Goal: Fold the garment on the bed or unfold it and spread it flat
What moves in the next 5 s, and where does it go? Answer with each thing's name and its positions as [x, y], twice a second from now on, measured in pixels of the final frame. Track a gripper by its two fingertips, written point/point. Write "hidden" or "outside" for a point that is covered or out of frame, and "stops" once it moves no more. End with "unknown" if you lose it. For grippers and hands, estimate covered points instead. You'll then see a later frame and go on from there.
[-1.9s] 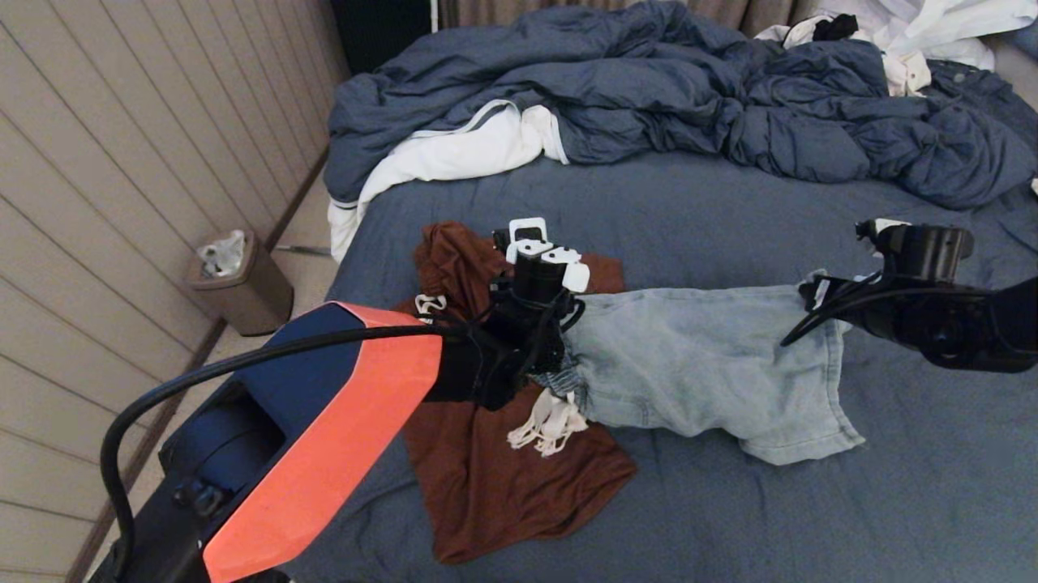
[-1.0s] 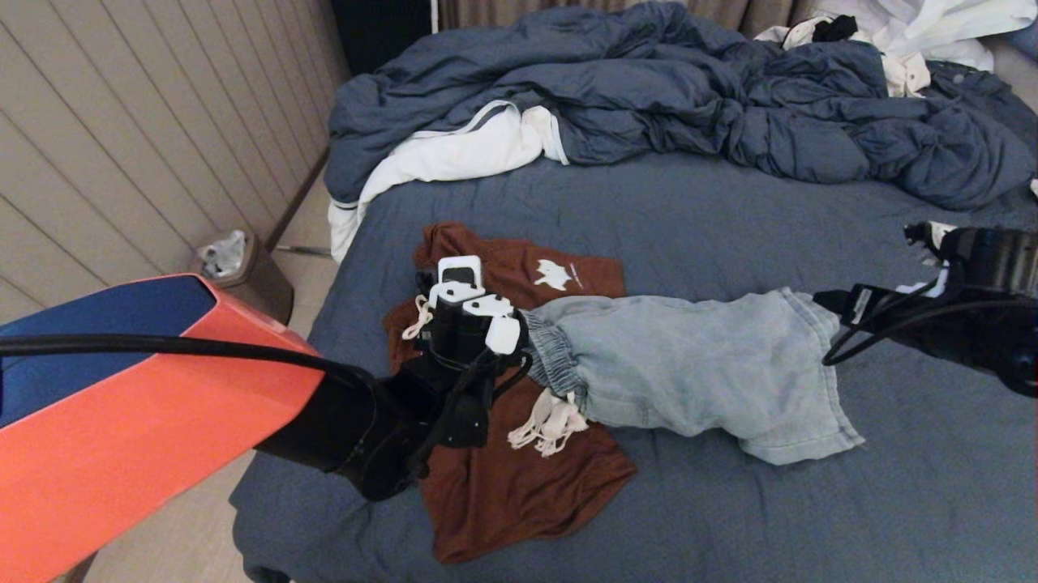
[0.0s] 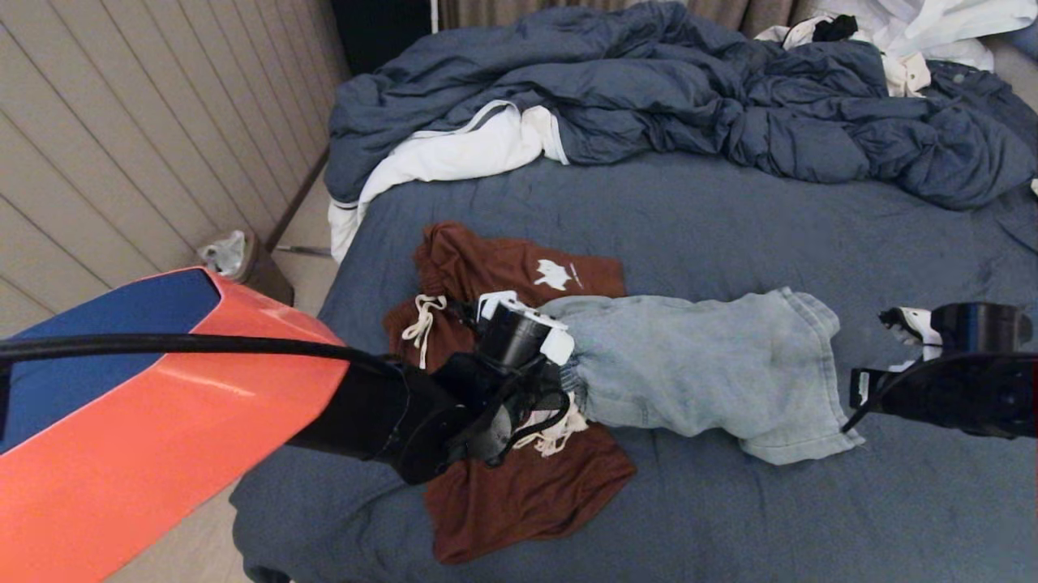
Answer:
light blue denim shorts: [697, 369] [697, 369] [697, 369] [697, 369] [695, 369] [693, 364] [688, 347] [684, 331] [681, 321] [703, 285] [766, 209]
robot's left gripper: [532, 367]/[534, 367] [551, 385]/[552, 385] [560, 395]/[561, 395] [559, 394]/[561, 394] [560, 389]/[561, 389] [560, 386]/[561, 386] [565, 392]/[566, 392] stops
robot's right gripper: [859, 390]/[862, 390] [857, 396]/[859, 396] [846, 408]/[856, 409] [824, 421]/[872, 424] [809, 446]/[852, 446] [825, 435]/[828, 435] [791, 319]/[795, 320] [763, 203]/[766, 203] [764, 170]/[768, 171] [824, 96]/[828, 98] outside

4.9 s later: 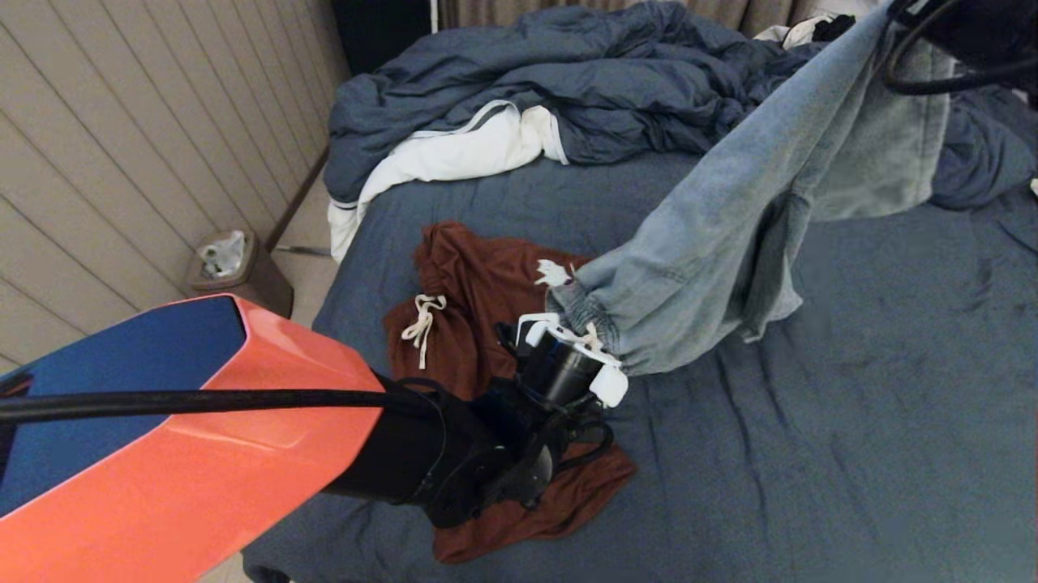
light blue denim shorts: [762, 211] [786, 204] [782, 235] [765, 255] [759, 266] [758, 270] [754, 277] [749, 284] stops
robot's left gripper: [571, 392]/[573, 392] [574, 387]/[576, 387] [573, 384]/[575, 384] [585, 383]/[587, 383] [608, 379]/[609, 379] [630, 402]/[631, 402] [631, 386]/[633, 387] [599, 380]/[641, 385] [599, 373]/[648, 380] [631, 383]/[633, 384] [622, 354]/[624, 354]
robot's right gripper: outside outside [934, 44]/[938, 45] [898, 91]/[901, 93] [882, 107]/[885, 109] [873, 113]/[877, 114] [855, 125]/[858, 127] [845, 128]/[849, 130] [839, 131]/[842, 133] [827, 135]/[830, 136] [837, 121]/[841, 122]

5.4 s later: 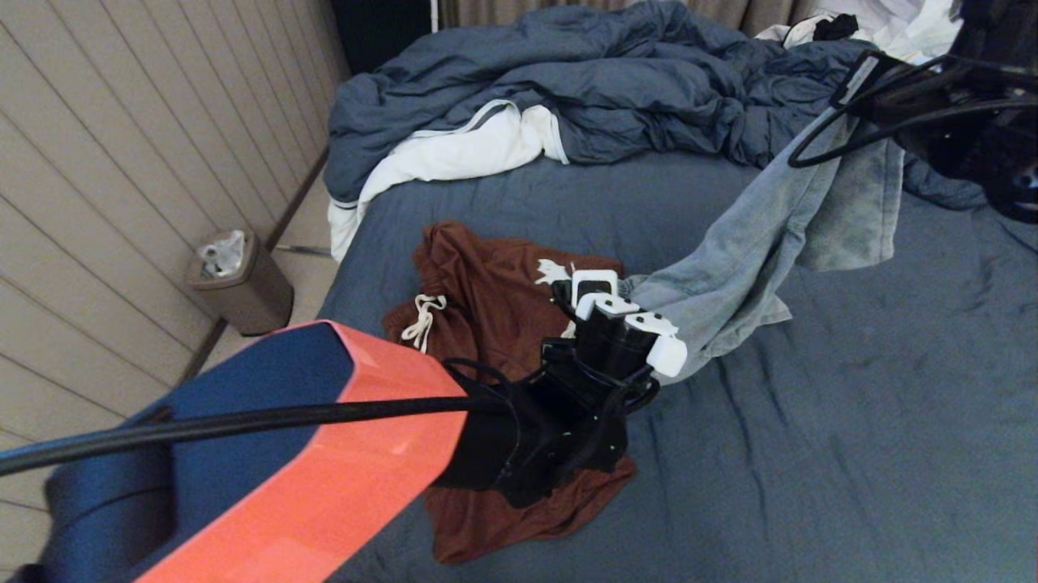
light blue denim shorts: [751, 254] [795, 233] [838, 212] [899, 230] [932, 287] [882, 280] [802, 271] [725, 285] [672, 302] [640, 323] [618, 327]
robot's left gripper: [604, 333]/[606, 333] [570, 269]/[572, 269] [556, 300]/[558, 299] [544, 308]/[546, 308] [543, 320]/[545, 320] [522, 325]/[524, 325] [497, 323]/[499, 323] [473, 346]/[475, 346] [453, 366]/[455, 366] [438, 379]/[440, 379] [421, 396]/[423, 396]
robot's right gripper: [879, 80]/[883, 81] [938, 24]/[942, 26] outside outside outside [1005, 40]/[1010, 41] [711, 93]/[716, 94] [608, 251]/[612, 250] [597, 317]/[642, 305] [593, 317]/[664, 300] [614, 298]/[617, 298]

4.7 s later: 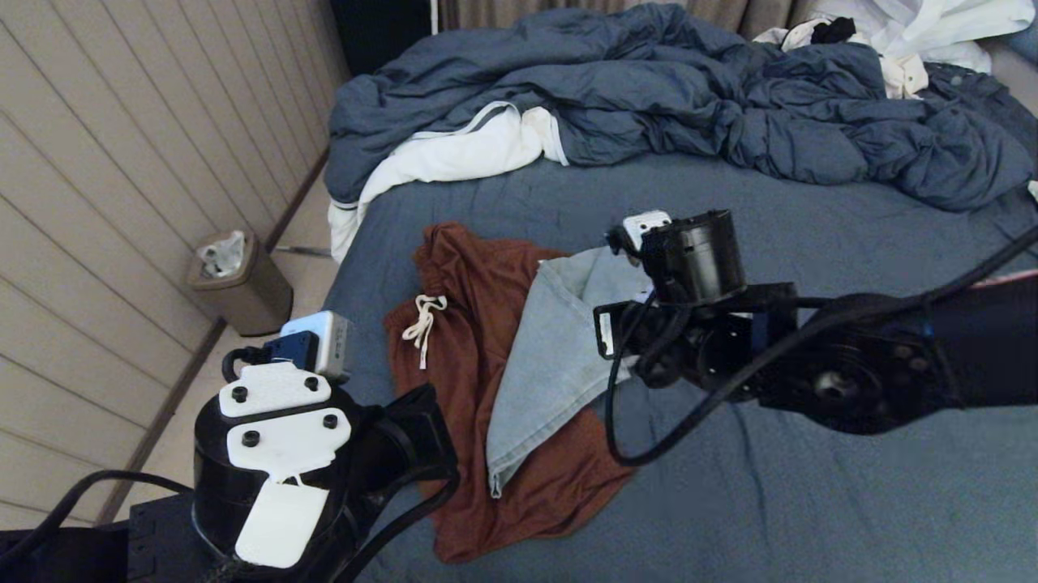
robot's left gripper: [433, 390]/[435, 389] [423, 393]/[424, 392] [420, 395]/[421, 395] [422, 398]/[424, 398] [423, 401]/[425, 401] [424, 403]/[425, 402] [425, 407]/[427, 407] [425, 409]/[427, 408] [426, 409]/[428, 409] [430, 412]/[432, 412] [431, 416]/[433, 416]
robot's right gripper: [607, 308]/[649, 300] [609, 296]/[611, 296] [607, 302]/[609, 301] [568, 314]/[570, 314] [474, 337]/[476, 336] [540, 332]/[542, 331] [602, 343]/[640, 332] [596, 365]/[652, 353] [573, 367]/[631, 361] [559, 358]/[619, 352] [540, 353]/[602, 346]

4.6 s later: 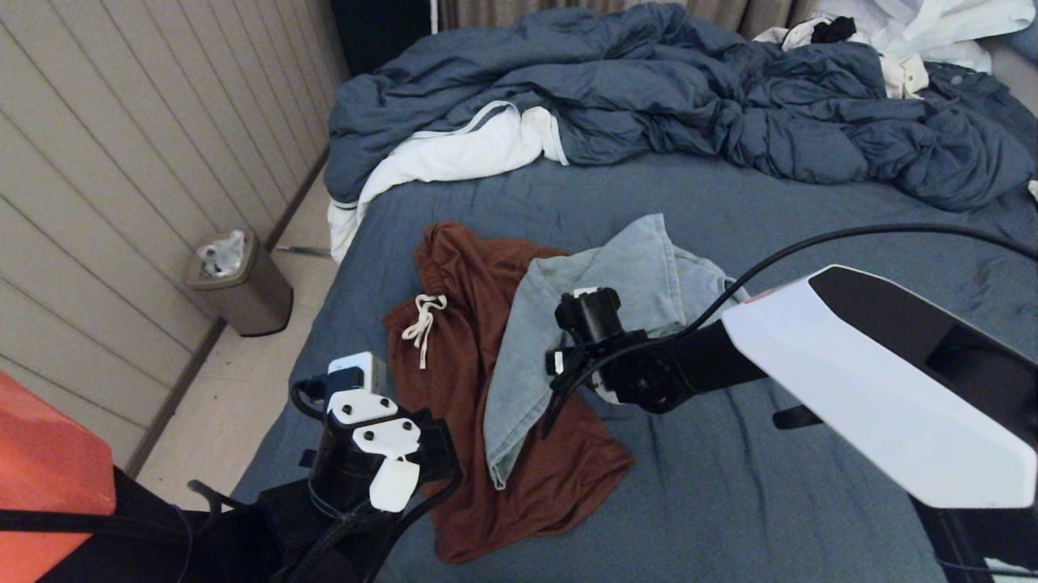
light blue denim shorts: [608, 324] [607, 323] [606, 323] [604, 322] [599, 321] [591, 323] [587, 326] stops
robot's right gripper: [556, 354]/[616, 349] [537, 356]/[600, 349] [542, 364]/[581, 359] [558, 341]/[560, 341] [518, 322]/[521, 321] [449, 357]/[452, 356] [450, 360]/[451, 359] [454, 329]/[486, 317] [452, 315]/[505, 300] [481, 278]/[546, 266] [599, 253]/[644, 254]

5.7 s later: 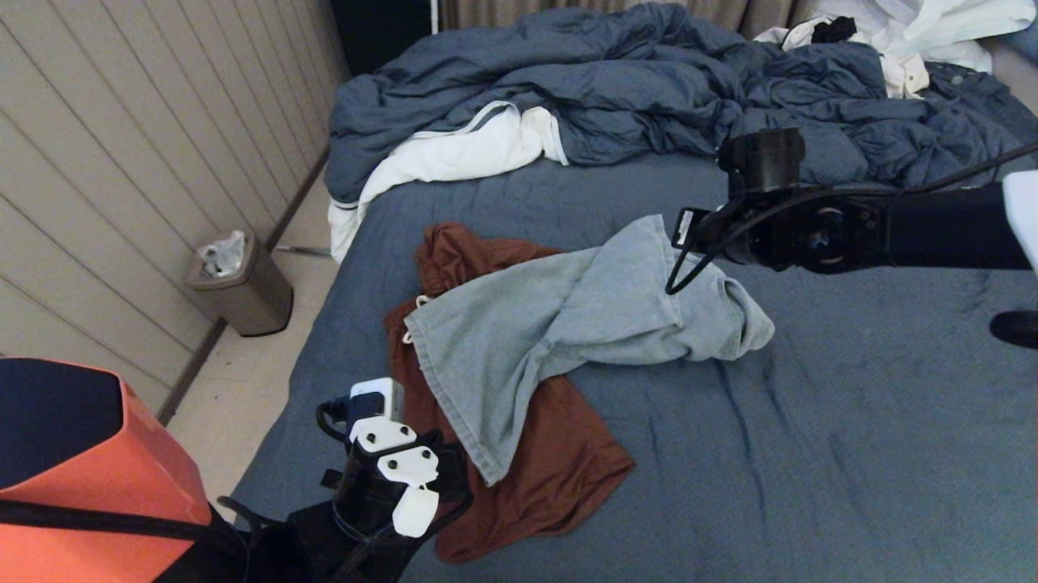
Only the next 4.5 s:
robot's right gripper: [703, 231]/[705, 231] [712, 260]/[714, 261] [709, 267]/[711, 268] [694, 267]/[719, 277] [678, 267]/[723, 286] [668, 270]/[720, 292] [668, 264]/[723, 288] [655, 267]/[711, 291] [637, 276]/[693, 298] [642, 288]/[674, 301]

